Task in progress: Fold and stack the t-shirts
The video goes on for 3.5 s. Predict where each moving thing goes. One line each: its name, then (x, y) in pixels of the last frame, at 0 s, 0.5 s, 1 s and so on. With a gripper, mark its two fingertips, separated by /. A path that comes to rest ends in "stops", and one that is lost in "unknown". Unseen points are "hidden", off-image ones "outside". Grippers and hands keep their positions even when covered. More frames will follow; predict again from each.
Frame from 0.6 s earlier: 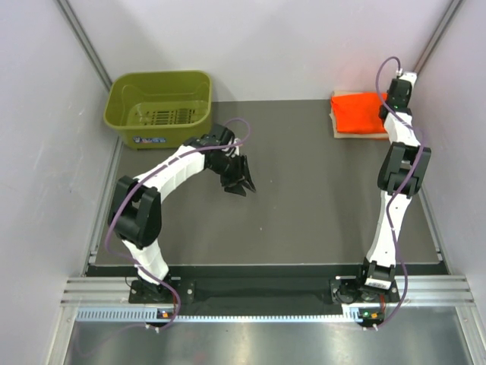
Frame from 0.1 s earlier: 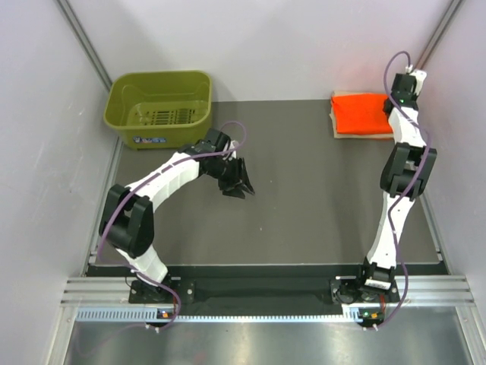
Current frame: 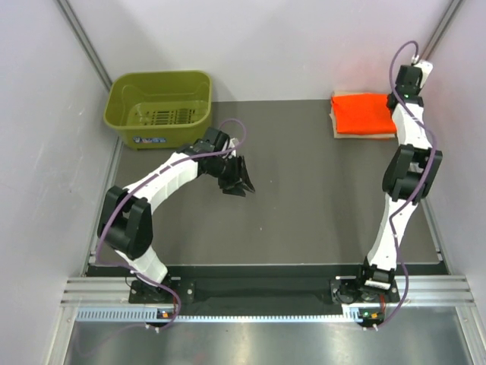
robot's left gripper: (246, 195)/(255, 191) (247, 188)/(255, 185) (244, 189)/(252, 185) (244, 190)/(252, 187) (241, 194)/(249, 190) (242, 191)/(249, 187) (241, 187)/(248, 183) (231, 211)/(237, 204)
robot's right gripper: (399, 102)/(404, 104) (341, 116)/(341, 116) (331, 126)/(331, 126) (334, 110)/(334, 110) (330, 105)/(330, 105) (337, 93)/(337, 94) (352, 87)/(353, 88) (303, 185)/(304, 185)

